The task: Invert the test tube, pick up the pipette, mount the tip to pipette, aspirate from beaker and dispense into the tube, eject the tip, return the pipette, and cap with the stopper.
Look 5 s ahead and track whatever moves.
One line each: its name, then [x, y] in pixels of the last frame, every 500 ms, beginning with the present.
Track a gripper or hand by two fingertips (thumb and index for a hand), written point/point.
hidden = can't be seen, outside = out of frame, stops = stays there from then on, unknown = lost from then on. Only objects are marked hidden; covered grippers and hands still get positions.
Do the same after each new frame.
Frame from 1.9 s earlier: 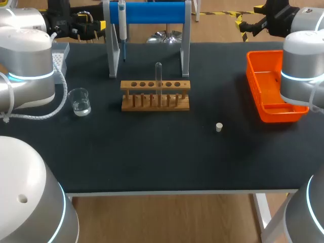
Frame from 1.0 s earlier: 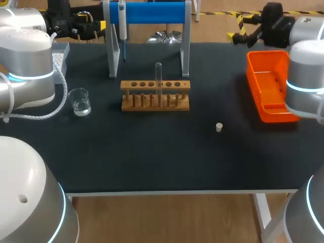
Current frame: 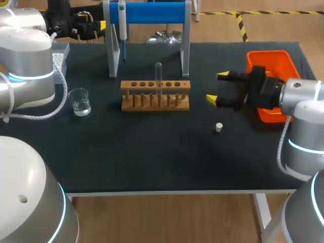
robot's left gripper: [88, 18]/[104, 23] [88, 18]/[104, 23] [100, 33]/[115, 45] [110, 63]/[124, 79] [116, 72]/[129, 90] stops
robot's right gripper: [206, 96]/[215, 77] [205, 96]/[215, 78] [205, 96]/[215, 78] [205, 96]/[215, 78] [205, 96]/[215, 78] [205, 96]/[215, 78] [197, 92]/[204, 73] [185, 85]/[186, 66] [178, 81]/[176, 63] [169, 82]/[166, 65] [161, 82]/[158, 65]

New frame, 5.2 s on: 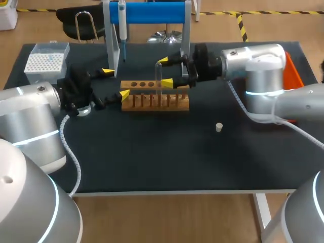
clear glass test tube: [159, 84] [159, 84] [159, 84] [159, 83] [159, 81] [158, 78] [159, 73] [162, 70] [168, 73] [174, 78] [176, 79]
robot's right gripper: [159, 82]/[156, 65] [153, 82]/[150, 66] [152, 80]/[149, 68] [152, 77]/[150, 71] [151, 75]/[150, 71] [151, 70]/[150, 66] [152, 64]/[151, 60] [154, 59]/[153, 55] [161, 63]/[160, 58] [167, 68]/[166, 64] [169, 70]/[168, 65]

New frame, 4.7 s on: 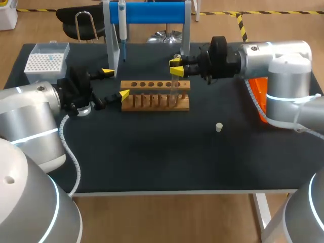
clear glass test tube: [175, 80] [177, 79] [177, 79] [177, 79] [177, 79] [180, 79] [182, 79] stops
robot's left gripper: [115, 73]/[128, 90] [115, 73]/[128, 90] [115, 73]/[128, 90] [115, 73]/[128, 90] [115, 73]/[128, 90] [115, 73]/[128, 90] [115, 73]/[128, 90] [115, 73]/[128, 90] [115, 73]/[128, 90] [120, 64]/[132, 87] [122, 58]/[131, 86]
robot's right gripper: [168, 69]/[168, 65] [170, 69]/[169, 65] [170, 61]/[169, 60] [168, 63]/[168, 65] [167, 61]/[167, 66] [169, 60]/[168, 65] stops

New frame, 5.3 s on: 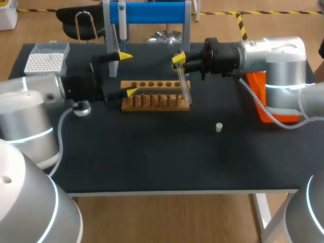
robot's left gripper: [132, 58]/[137, 86] [151, 66]/[151, 87] [168, 77]/[167, 91] [180, 76]/[177, 94] [191, 76]/[187, 95] [193, 81]/[190, 95] [193, 84]/[192, 94] [194, 84]/[192, 94] [193, 88]/[192, 92] stops
robot's right gripper: [171, 61]/[171, 66] [171, 61]/[171, 66] [171, 61]/[171, 66] [171, 61]/[171, 66] [171, 61]/[171, 66] [171, 61]/[171, 66] [171, 61]/[171, 66] [171, 61]/[171, 66] [171, 61]/[170, 66] [171, 58]/[170, 69] [173, 53]/[172, 73]

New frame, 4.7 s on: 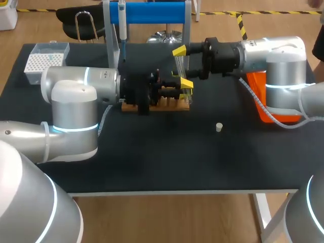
clear glass test tube: [183, 77] [183, 77] [183, 77] [183, 77] [183, 77] [183, 77] [184, 76] [184, 70] [175, 66] [168, 65] [164, 64]
human hand: [318, 7]/[310, 6] outside outside [317, 11]/[320, 16] [296, 3]/[285, 2] outside outside outside outside outside outside
robot's left gripper: [193, 88]/[193, 92] [193, 88]/[193, 92] [193, 88]/[193, 92] [193, 88]/[193, 92] [193, 88]/[193, 92] [193, 88]/[193, 92] [193, 86]/[192, 91] [194, 73]/[194, 80] [184, 59]/[184, 65] [177, 55]/[177, 61] [170, 49]/[171, 53]
robot's right gripper: [171, 55]/[170, 72] [184, 56]/[183, 72] [192, 64]/[193, 67] [201, 79]/[202, 70] [196, 90]/[199, 74] [189, 98]/[195, 80] [187, 98]/[194, 80] stops

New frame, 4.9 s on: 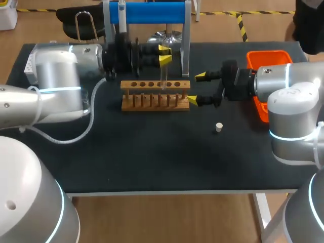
clear glass test tube: [165, 65] [163, 62] [161, 59] [160, 57] [160, 57] [160, 57] [160, 57] [160, 57] [160, 57] [163, 57] [163, 58]
robot's left gripper: [171, 51]/[172, 55] [167, 43]/[167, 47] [168, 42]/[168, 46] [168, 42]/[168, 46] [168, 42]/[168, 46] [168, 42]/[168, 46] [168, 42]/[168, 46] [168, 42]/[168, 46] [168, 42]/[168, 46] [171, 43]/[171, 47] [170, 45]/[170, 49]
robot's right gripper: [186, 98]/[193, 80] [186, 98]/[193, 80] [186, 98]/[193, 80] [185, 100]/[193, 82] [174, 102]/[184, 84] [171, 101]/[182, 84] stops

